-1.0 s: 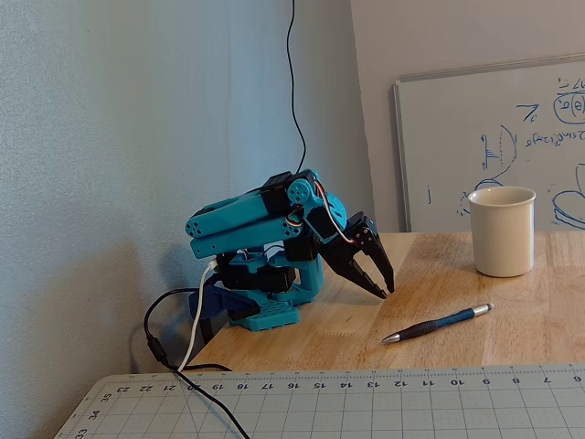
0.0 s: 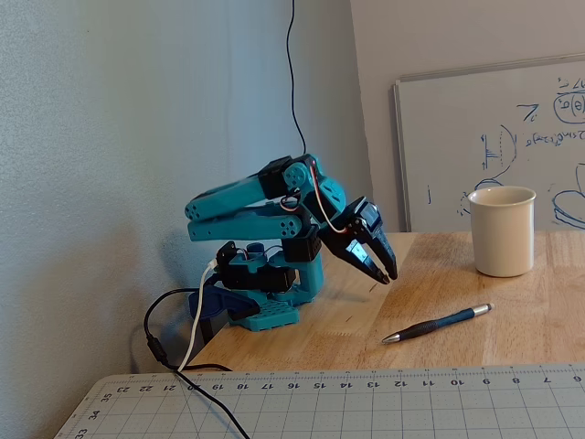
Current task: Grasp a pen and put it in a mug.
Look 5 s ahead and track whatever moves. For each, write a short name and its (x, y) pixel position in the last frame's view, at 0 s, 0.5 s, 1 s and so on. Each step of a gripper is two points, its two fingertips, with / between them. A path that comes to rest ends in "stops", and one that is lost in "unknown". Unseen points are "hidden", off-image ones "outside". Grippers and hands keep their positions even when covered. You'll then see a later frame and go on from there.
blue and black pen: (438, 324) (438, 324) (438, 324) (436, 321) (442, 302) (495, 240) (510, 141) (498, 120) (500, 162) (507, 196) (511, 216)
black robot gripper: (388, 283)/(395, 278) (415, 276)/(437, 281) (436, 305)/(452, 320) (435, 312)/(449, 326) (449, 300)/(453, 306) (501, 235)/(504, 239) (514, 135)/(516, 137) (501, 115)/(503, 116) (494, 153)/(498, 153) (478, 173)/(485, 169) (446, 212)/(456, 205)

